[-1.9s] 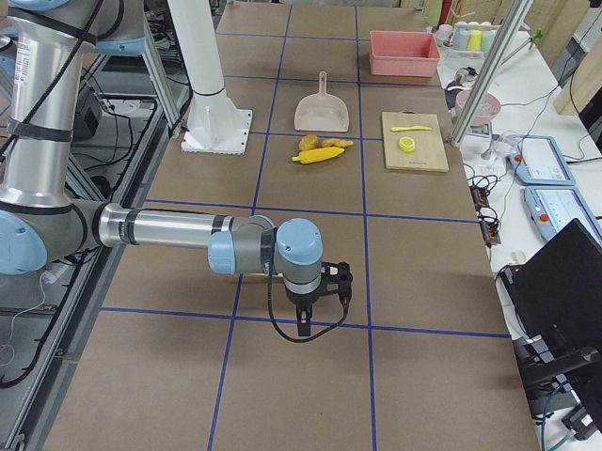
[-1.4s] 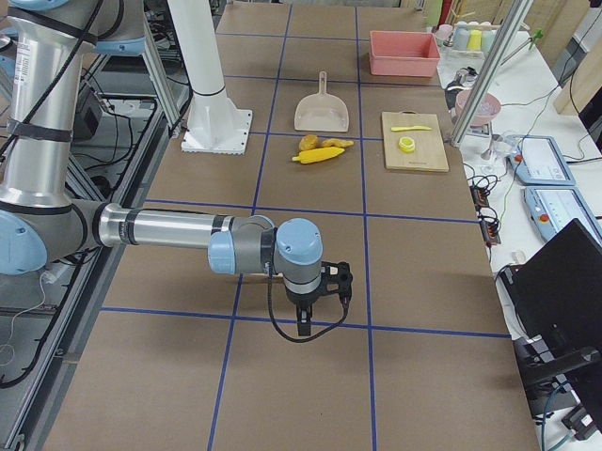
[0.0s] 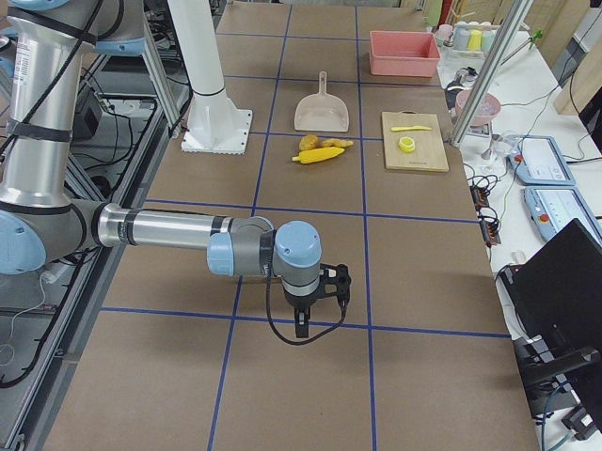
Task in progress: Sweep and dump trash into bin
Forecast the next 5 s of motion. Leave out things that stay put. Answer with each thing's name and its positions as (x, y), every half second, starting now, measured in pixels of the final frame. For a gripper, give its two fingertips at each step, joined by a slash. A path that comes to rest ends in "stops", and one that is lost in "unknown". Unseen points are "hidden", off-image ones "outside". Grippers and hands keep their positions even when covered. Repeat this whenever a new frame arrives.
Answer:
beige hand brush with black bristles: (299, 274) (299, 274) (299, 274) (299, 274) (299, 274) (299, 274) (299, 274) (299, 274) (299, 274) (299, 274) (300, 259)
robot's left gripper: outside outside outside (362, 6)/(347, 11) (350, 35)/(331, 36) (342, 55)/(321, 55) (346, 72)/(327, 72) (341, 82)/(322, 82) (335, 88)/(316, 88) (330, 92)/(311, 91) (327, 96)/(309, 96)
robot's right gripper: (304, 296)/(304, 330) (305, 288)/(306, 321) (299, 275)/(302, 307) (301, 252)/(302, 281) (297, 237)/(295, 264) (284, 243)/(282, 268) (278, 257)/(276, 283) (271, 258)/(270, 284) (267, 258)/(267, 283) (263, 266)/(263, 282) (260, 268)/(260, 276)

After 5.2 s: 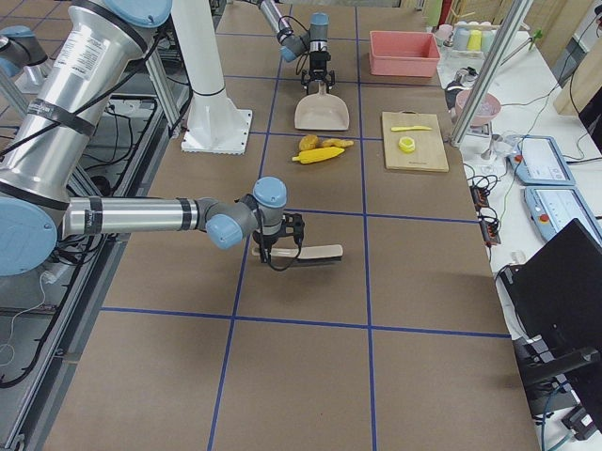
beige hand brush with black bristles: (301, 254) (303, 224) (306, 194) (308, 175) (309, 160) (310, 148) (312, 142) (314, 136) (317, 130) (320, 126) (323, 121)
yellow corn cob: (319, 154) (319, 154) (319, 154) (319, 153) (319, 151) (319, 148) (318, 143) (317, 138) (317, 134) (317, 130) (317, 127)
brown potato: (309, 143) (309, 143) (309, 143) (307, 142) (306, 140) (305, 137) (306, 131) (306, 125) (307, 121) (308, 117) (308, 114)
tan ginger root: (337, 143) (337, 143) (337, 143) (337, 143) (337, 142) (337, 140) (338, 135) (338, 130) (338, 125) (336, 121) (335, 116)
robot's right gripper: (263, 254)/(264, 262) (278, 214)/(279, 221) (274, 188)/(274, 194) (273, 161)/(273, 167) (272, 154)/(273, 159) (276, 146)/(276, 151) (278, 141)/(279, 145) (282, 133)/(283, 138) (285, 128)/(285, 132) (287, 123)/(287, 128) (293, 117)/(293, 122)

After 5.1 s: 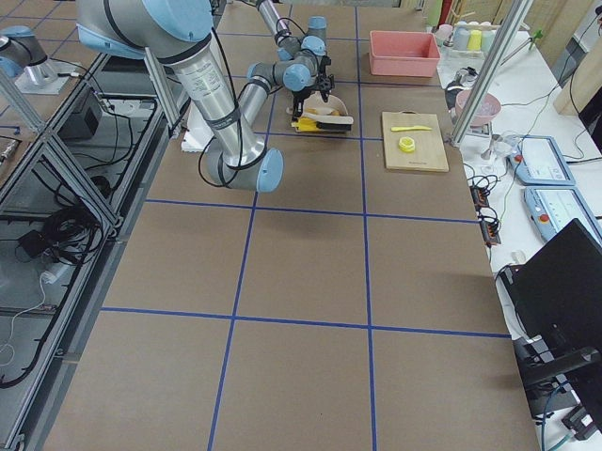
beige hand brush with black bristles: (324, 120) (329, 118) (334, 115) (338, 114) (329, 122) (323, 132) (322, 145) (324, 148) (326, 146) (327, 142) (325, 136)
yellow corn cob: (317, 127) (318, 130) (320, 133) (322, 136) (329, 144) (335, 148) (336, 146) (336, 144) (334, 144) (332, 142) (329, 138)
robot's right gripper: (293, 117)/(293, 121) (296, 112)/(296, 116) (301, 108)/(301, 113) (307, 107)/(307, 112) (299, 116)/(299, 121) (289, 126)/(290, 130) (287, 148)/(289, 152) (296, 156)/(298, 160) (301, 154)/(303, 158) (296, 144)/(298, 149) (295, 139)/(297, 143)

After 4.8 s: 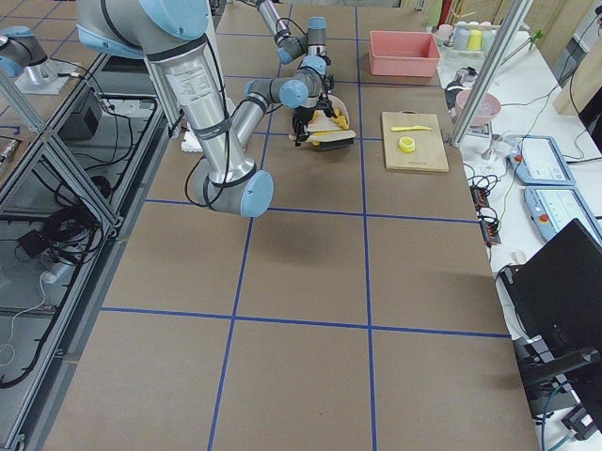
beige hand brush with black bristles: (325, 139) (325, 133) (325, 127) (325, 121) (325, 115) (328, 119) (331, 125) (333, 135) (333, 155) (332, 175) (327, 203)
beige dustpan: (322, 109) (322, 109) (322, 109) (322, 109) (322, 109) (321, 110) (321, 112) (325, 108) (338, 96) (351, 84) (365, 67)
yellow corn cob: (330, 140) (327, 135) (326, 130) (325, 125) (324, 121) (325, 119) (326, 117) (331, 112) (342, 100) (354, 88) (369, 70)
brown potato: (309, 116) (309, 116) (310, 115) (311, 112) (311, 110) (311, 111) (310, 112) (314, 108) (325, 96) (336, 84) (342, 78)
tan ginger root: (340, 119) (337, 118) (334, 115) (331, 113) (327, 110) (326, 111) (325, 111) (327, 108) (336, 96) (344, 84) (348, 78)
robot's left gripper: (325, 102)/(306, 102) (325, 102)/(306, 102) (325, 102)/(306, 102) (325, 103)/(306, 103) (325, 103)/(306, 103) (325, 103)/(307, 103) (324, 104)/(307, 104) (319, 105)/(312, 105) (318, 102)/(311, 102) (332, 84)/(325, 85) (357, 60)/(351, 62)
robot's right gripper: (295, 142)/(297, 146) (296, 134)/(298, 139) (296, 126)/(297, 131) (296, 119)/(297, 124) (295, 114)/(296, 118) (298, 113)/(299, 118) (301, 121)/(301, 126) (302, 124)/(302, 128) (303, 136)/(303, 141) (302, 162)/(302, 167) (290, 200)/(290, 205)

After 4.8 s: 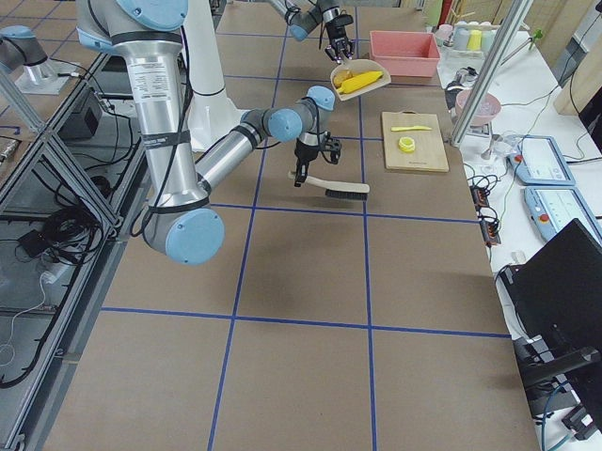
beige hand brush with black bristles: (332, 186) (320, 223) (311, 253) (309, 263) (308, 273) (305, 281) (299, 284) stops
beige dustpan: (358, 77) (372, 55) (384, 37) (387, 33) (391, 28) (393, 24) (392, 21) (384, 23) (369, 38) (347, 66) (325, 95)
yellow corn cob: (360, 82) (378, 57) (392, 40) (395, 45) (398, 50) stops
brown potato: (342, 78) hidden hidden hidden hidden (391, 47) stops
tan ginger root: (348, 78) hidden hidden hidden hidden (383, 49) (380, 49) stops
robot's left gripper: (347, 71)/(341, 73) (362, 49)/(359, 51) (366, 37)/(365, 38) (366, 34)/(367, 33) (370, 29)/(374, 26) (373, 27)/(378, 24) (369, 24)/(372, 20) (363, 21)/(360, 21) (358, 37)/(353, 38) (349, 68)/(342, 70) (321, 94)/(314, 94)
robot's right gripper: (297, 181)/(297, 186) (282, 221)/(281, 227) (271, 250)/(271, 257) (268, 264)/(267, 271) (268, 274)/(268, 281) (269, 275)/(268, 282) (269, 272)/(268, 287) (271, 266)/(270, 287) (279, 266)/(278, 294) (285, 276)/(284, 307) (294, 288)/(289, 320)

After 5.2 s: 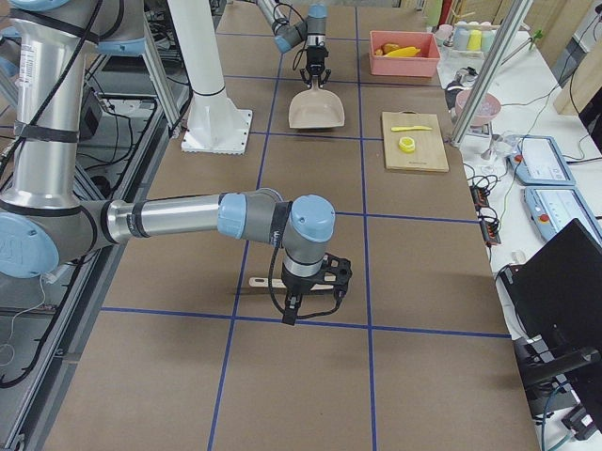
robot's left gripper: (317, 96)/(311, 96) (317, 96)/(311, 96) (316, 97)/(310, 97) (316, 97)/(310, 97) (316, 99)/(310, 98) (317, 99)/(310, 99) (317, 99)/(310, 99) (320, 98)/(306, 97) (322, 90)/(303, 90) (334, 71)/(315, 73) (362, 47)/(344, 56)
robot's right gripper: (296, 288)/(289, 320) (298, 284)/(290, 315) (299, 276)/(291, 308) (302, 271)/(295, 303) (303, 270)/(295, 302) (304, 265)/(297, 297) (304, 264)/(297, 297) (305, 264)/(298, 297) stops

